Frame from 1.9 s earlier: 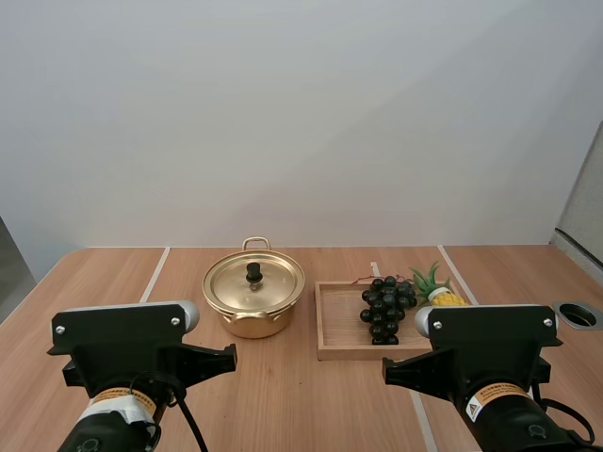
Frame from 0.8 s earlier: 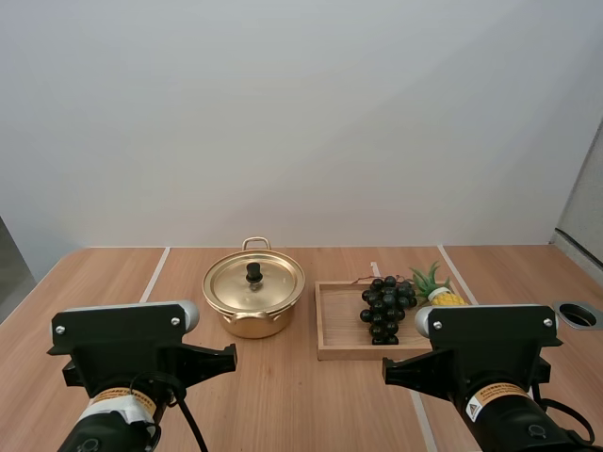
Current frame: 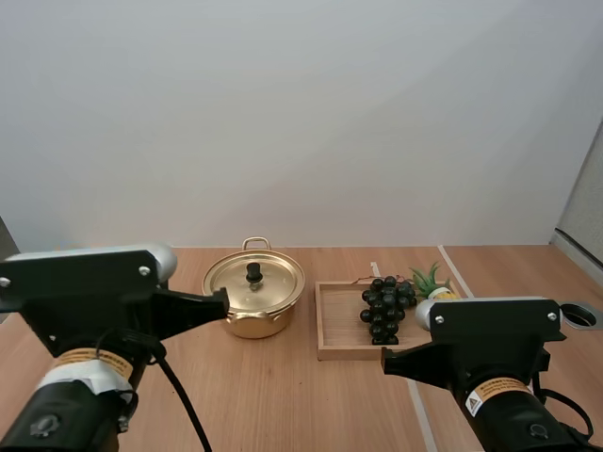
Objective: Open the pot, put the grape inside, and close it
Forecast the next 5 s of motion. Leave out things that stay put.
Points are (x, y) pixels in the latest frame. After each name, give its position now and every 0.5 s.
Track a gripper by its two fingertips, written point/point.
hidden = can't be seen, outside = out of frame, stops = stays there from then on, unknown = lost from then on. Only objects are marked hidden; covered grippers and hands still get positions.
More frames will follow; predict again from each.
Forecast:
robot's left gripper: (158, 256)/(158, 256) (106, 172)/(106, 172) (69, 131)/(74, 131) outside (81, 18)/(156, 24) (79, 30)/(160, 45) (160, 112)/(215, 141) (191, 154)/(233, 182) (211, 212)/(239, 240) (239, 242)/(258, 269) (248, 240)/(267, 264)
robot's right gripper: (438, 320)/(438, 320) (482, 200)/(482, 200) (573, 62)/(573, 62) outside outside outside (473, 40)/(555, 7) (446, 67)/(521, 42) (443, 100)/(513, 68) (444, 112)/(512, 80) (443, 117)/(511, 84)

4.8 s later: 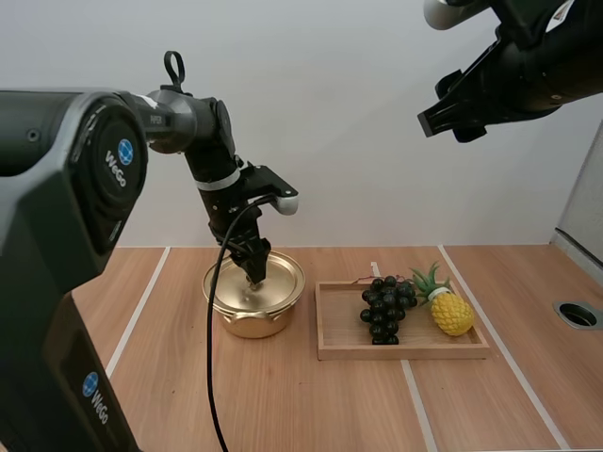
robot's left gripper: (242, 253)/(261, 278) (253, 240)/(272, 262) (250, 256)/(268, 277) (249, 256)/(267, 277) (254, 261)/(262, 270) (253, 230)/(260, 238) (231, 72)/(245, 85) outside outside outside outside
robot's right gripper: (444, 115)/(512, 82) (443, 117)/(511, 84) (443, 117)/(511, 85) (443, 117)/(511, 85) (443, 117)/(511, 85) (444, 118)/(511, 85) (436, 118)/(503, 88) (421, 129)/(486, 103) (394, 179)/(448, 168) (380, 246)/(427, 251) (378, 256)/(421, 265)

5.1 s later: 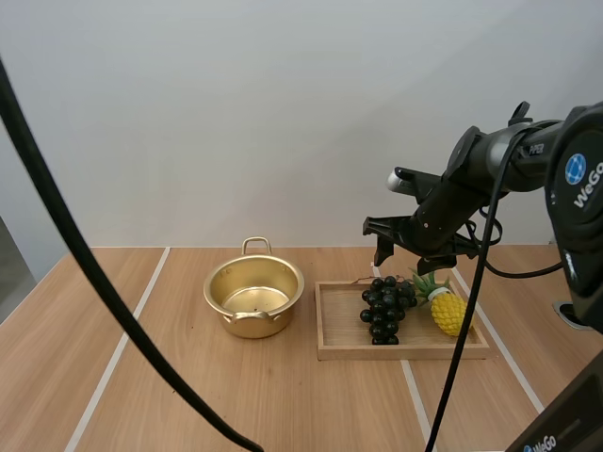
bunch of dark grapes: (387, 308) (387, 308) (387, 308) (386, 308) (384, 309) (382, 310) (379, 308) (382, 243) (385, 161) (377, 115) (332, 130)
robot's right gripper: (378, 260)/(420, 269) (378, 258)/(420, 268) (378, 257)/(419, 276) (376, 276)/(414, 297) (367, 282)/(406, 300) (366, 293)/(404, 311) (373, 299)/(395, 308) (372, 253)/(391, 260) (384, 150)/(404, 158) (371, 102)/(391, 110) (296, 116)/(312, 114)

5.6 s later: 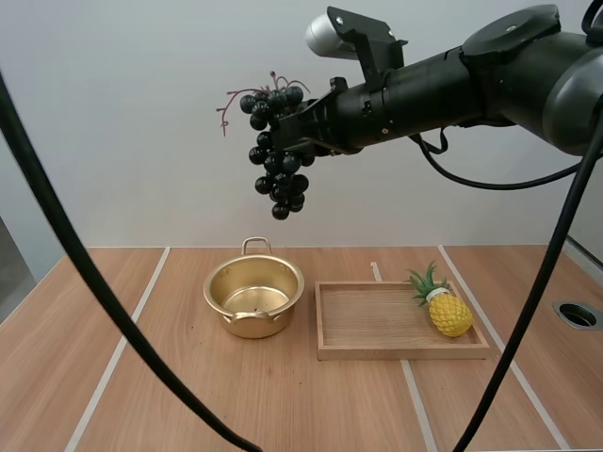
bunch of dark grapes: (279, 148) (252, 207) (259, 236) (262, 256) (264, 274) (259, 280) (256, 286) (253, 291) stops
robot's right gripper: (272, 141)/(285, 139) (249, 202)/(260, 199) (258, 233)/(267, 229) (253, 258)/(261, 254) (270, 276)/(276, 271) (259, 292)/(265, 287) (261, 298)/(267, 292) (260, 299)/(268, 292) (248, 299)/(274, 279) (247, 235)/(278, 212) (282, 199)/(321, 169)

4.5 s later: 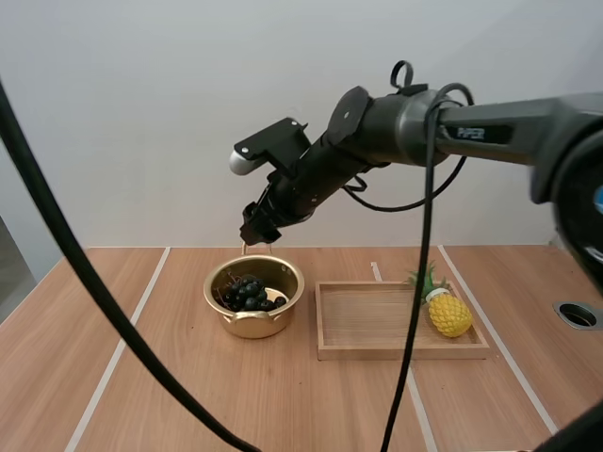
gold pot lid with black knob: hidden hidden hidden hidden hidden hidden (159, 5) (208, 152) (227, 206) (241, 243) (248, 256)
robot's left gripper: outside outside outside outside outside outside outside (208, 124)/(225, 137) (234, 189)/(245, 202) (252, 234)/(259, 245) (258, 242)/(264, 252)
robot's right gripper: (247, 235)/(278, 212) (282, 199)/(321, 169) (327, 197)/(373, 157) (396, 158)/(397, 157) (427, 177)/(427, 177) (436, 221)/(436, 221) (436, 221)/(436, 221) (436, 221)/(436, 221) (436, 221)/(436, 221) (434, 223)/(434, 223) (430, 236)/(430, 236)

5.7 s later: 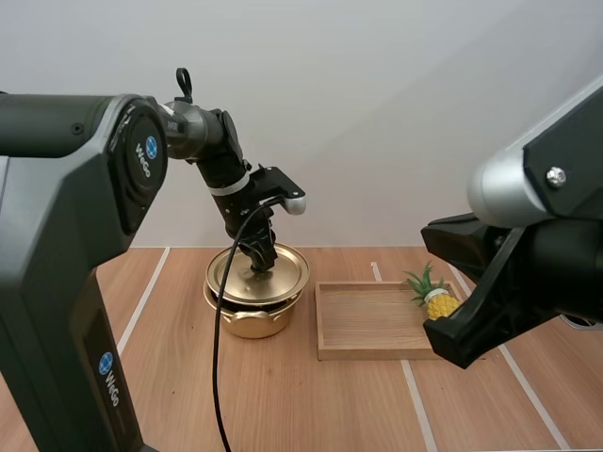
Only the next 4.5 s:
robot's left gripper: (265, 257)/(271, 266) (263, 257)/(269, 266) (262, 263)/(269, 271) (258, 267)/(264, 275) (257, 269)/(263, 277) (248, 240)/(267, 263) (232, 127)/(259, 162) (186, 31)/(241, 76) outside outside
robot's right gripper: (430, 236)/(430, 236) (430, 236)/(430, 236) (425, 237)/(425, 237) (425, 237)/(425, 237) (425, 237)/(425, 237) (425, 237)/(425, 237) (425, 237)/(425, 237) (427, 236)/(427, 236) (465, 158)/(465, 158) (540, 132)/(540, 132)

